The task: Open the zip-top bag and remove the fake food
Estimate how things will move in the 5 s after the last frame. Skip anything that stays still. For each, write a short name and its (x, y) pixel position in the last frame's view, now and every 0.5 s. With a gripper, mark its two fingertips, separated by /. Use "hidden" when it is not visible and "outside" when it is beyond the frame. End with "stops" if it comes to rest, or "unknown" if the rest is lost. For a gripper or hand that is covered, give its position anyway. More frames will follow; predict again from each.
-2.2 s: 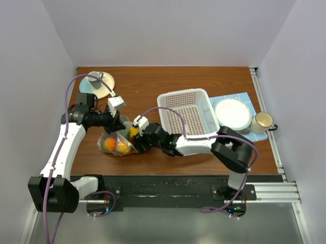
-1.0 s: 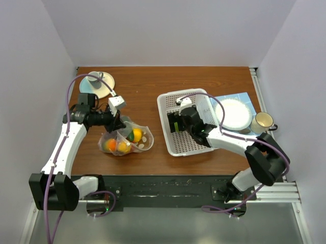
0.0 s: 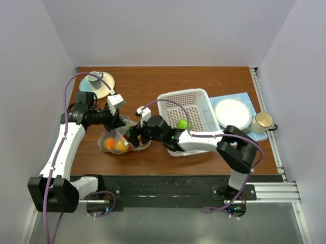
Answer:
clear zip-top bag: (123, 137) (120, 135) (120, 136) (120, 136) (122, 135) (122, 135) (121, 135) (119, 136) (113, 135) (112, 134) (116, 134)
dark green cucumber: (128, 134) hidden (127, 130) (133, 127) (160, 119) (178, 114) (182, 116) stops
red apple: (127, 138) (127, 137) (125, 138) (125, 138) (125, 138) (126, 138) (125, 138) (123, 136) (120, 137) stops
small yellow-orange fruit: (121, 146) (118, 145) (119, 146) (119, 146) (120, 146) (120, 146) (120, 147) (118, 147) (112, 148) (111, 147) (115, 148)
yellow lemon: (135, 134) (132, 134) (131, 130) (130, 132) (131, 129) (131, 129) (131, 128) (130, 128) hidden hidden (128, 129)
orange and green mango: (108, 144) (106, 142) (105, 142) (105, 142) (106, 143) (106, 143) (106, 143) (106, 142) (103, 140) (103, 137) (106, 140)
robot's left gripper: (125, 124)/(125, 124) (126, 124)/(126, 124) (125, 125)/(125, 125) (125, 124)/(125, 124) (125, 125)/(125, 125) (125, 125)/(125, 125) (125, 125)/(125, 125) (125, 125)/(125, 125) (123, 125)/(123, 125) (124, 125)/(124, 125) (108, 112)/(114, 119)
robot's right gripper: (128, 140)/(139, 131) (117, 135)/(128, 127) (125, 138)/(131, 134) (134, 132)/(137, 128) (169, 112)/(172, 110) (178, 112)/(184, 111) (138, 136)/(150, 125) (122, 140)/(132, 128) (115, 151)/(122, 138) (119, 147)/(128, 136) (124, 144)/(134, 134)

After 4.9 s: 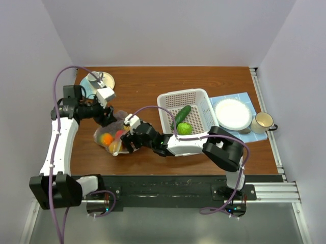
clear zip-top bag: (116, 134) (117, 135) (117, 135) (118, 136) (121, 136) (124, 136) (124, 136) (123, 137) stops
round bumpy green fruit: (184, 129) (184, 129) (184, 129) (184, 129) (184, 129) (184, 130) hidden (188, 139) stops
red apple: (120, 135) (122, 136) (128, 141) (135, 146) (146, 137) (175, 119) hidden (173, 120) (176, 122) (180, 121) (181, 121)
small yellow-orange fruit: (115, 147) (117, 148) (119, 148) (121, 149) (125, 145) (128, 142) (129, 142) (129, 142) hidden hidden hidden
yellow lemon: (128, 129) (129, 129) (131, 130) (133, 131) (134, 130) (135, 131) (135, 131) (135, 130) stops
robot's left gripper: (111, 111)/(117, 119) (110, 132)/(115, 137) (117, 132)/(121, 137) stops
robot's right gripper: (123, 144)/(134, 133) (123, 144)/(133, 133) (121, 146)/(132, 134) (125, 147)/(135, 137) (139, 127)/(150, 117) (171, 114)/(185, 110) (149, 122)/(166, 112) (132, 150)/(141, 139) (118, 150)/(129, 137) (119, 148)/(130, 135) (124, 150)/(131, 142)

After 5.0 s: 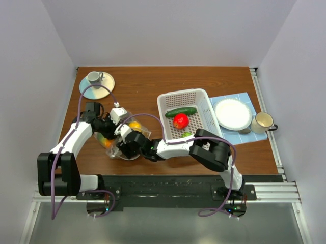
small yellow-orange fruit: hidden hidden (144, 129) (186, 108) hidden (198, 116) stops
robot's left gripper: (116, 132)/(119, 136) (116, 133)/(119, 136) (117, 134)/(119, 137) (117, 122)/(119, 124) (106, 119)/(110, 123) (107, 120)/(110, 122) (108, 122)/(110, 124) (108, 124)/(110, 126) stops
robot's right gripper: (124, 150)/(131, 142) (125, 148)/(129, 143) (141, 136)/(149, 129) (180, 115)/(190, 114) (175, 117)/(193, 114) (149, 143)/(163, 132) (126, 151)/(138, 137) (123, 154)/(134, 140) (132, 154)/(143, 140) (135, 157)/(143, 146) (126, 150)/(138, 137)

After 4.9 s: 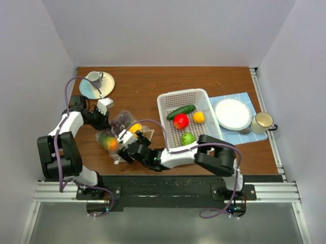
clear zip-top bag: (123, 137) (123, 132) (123, 131) (123, 131) (124, 132) (121, 131) (119, 132) (118, 132) (118, 132) (114, 127) (117, 125)
yellow lemon: (135, 130) (137, 124) (136, 123) hidden (129, 123) (132, 125) (131, 125) (131, 126) (131, 126) (130, 127) (135, 132)
orange and green mango: (109, 142) (111, 141) (112, 142) (112, 142) (113, 142) (111, 138) (111, 140) (111, 140) (111, 140) (109, 135) (120, 139)
slim green chili pepper: hidden hidden hidden hidden (124, 133) (124, 131) (123, 131) (123, 131) (123, 131) (120, 127) (128, 129)
dark purple grape bunch: (119, 125) (117, 122) (117, 121) (117, 122) (117, 123) (117, 123) (116, 123) (116, 123) (116, 123) (114, 119) (120, 123)
robot's left gripper: (108, 125)/(110, 127) (108, 126)/(109, 128) (107, 127)/(109, 128) (107, 127)/(108, 129) (107, 127)/(109, 129) (108, 117)/(108, 117) (114, 104)/(114, 104) (105, 114)/(112, 119) (99, 119)/(108, 125) (105, 118)/(105, 118) (115, 112)/(115, 112)
robot's right gripper: (126, 151)/(138, 138) (126, 133)/(139, 122) (127, 132)/(139, 123) (132, 132)/(137, 129) (135, 133)/(140, 129) (131, 138)/(142, 130) (130, 139)/(144, 130) stops

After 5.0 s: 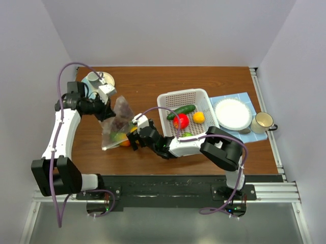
red apple: (181, 121) (181, 121) (181, 121) hidden (187, 128) (192, 128) (197, 130) stops
yellow lemon: (135, 132) (139, 140) (140, 137) hidden (176, 120) (178, 120) (180, 122) (180, 123) (179, 122) (178, 121) (176, 121)
robot's left gripper: (116, 114)/(116, 114) (114, 125)/(114, 125) stops
robot's right gripper: (130, 140)/(144, 130) (132, 141)/(146, 132) (139, 143)/(148, 136) (160, 112)/(173, 108) (170, 117)/(187, 114) (141, 138)/(154, 127) (132, 159)/(139, 146) (119, 154)/(127, 139) (121, 146)/(130, 131) (114, 144)/(123, 129) (116, 148)/(123, 137)

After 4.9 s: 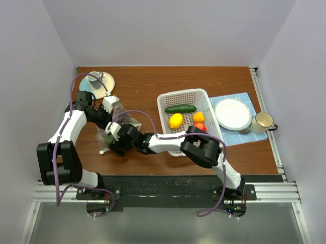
orange and green mango: (116, 139) (118, 137) (151, 127) hidden (186, 121) stops
slim green chili pepper: (130, 126) (130, 126) (130, 127) (130, 127) (130, 127) (130, 127) hidden hidden hidden (137, 124) (153, 128)
robot's right gripper: (116, 149)/(123, 135) (120, 145)/(126, 136) (153, 136)/(162, 128) (175, 119)/(193, 116) (146, 137)/(153, 131) (133, 149)/(137, 145) (123, 143)/(131, 136) (124, 135)/(132, 128) (128, 133)/(129, 132) (143, 136)/(145, 135) (156, 148)/(157, 146)

